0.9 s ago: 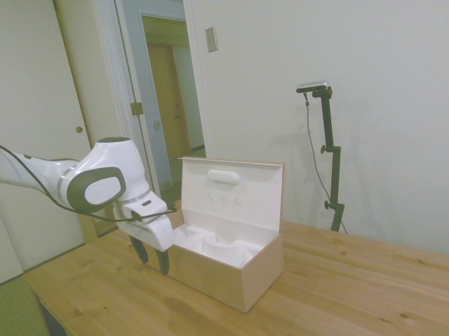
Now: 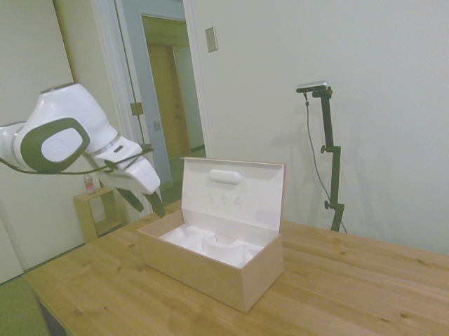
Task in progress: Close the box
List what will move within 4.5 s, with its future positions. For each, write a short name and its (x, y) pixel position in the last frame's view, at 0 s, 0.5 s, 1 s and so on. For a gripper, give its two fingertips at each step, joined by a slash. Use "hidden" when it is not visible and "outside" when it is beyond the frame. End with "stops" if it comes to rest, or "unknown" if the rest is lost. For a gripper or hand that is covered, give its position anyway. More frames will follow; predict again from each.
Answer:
white-lined cardboard box lid: (234, 191) (236, 192) (237, 192) (240, 194) (242, 195) (243, 195) (243, 195) (243, 195) (239, 194) (229, 192)
gripper: (162, 215)/(142, 210) (175, 173)/(155, 173) (195, 148)/(175, 150) (212, 136)/(193, 139) (234, 130)/(215, 132) (251, 138)/(232, 139) (259, 155)/(241, 155) (265, 169)/(247, 168) (259, 175)/(242, 173) (234, 181)/(217, 176)

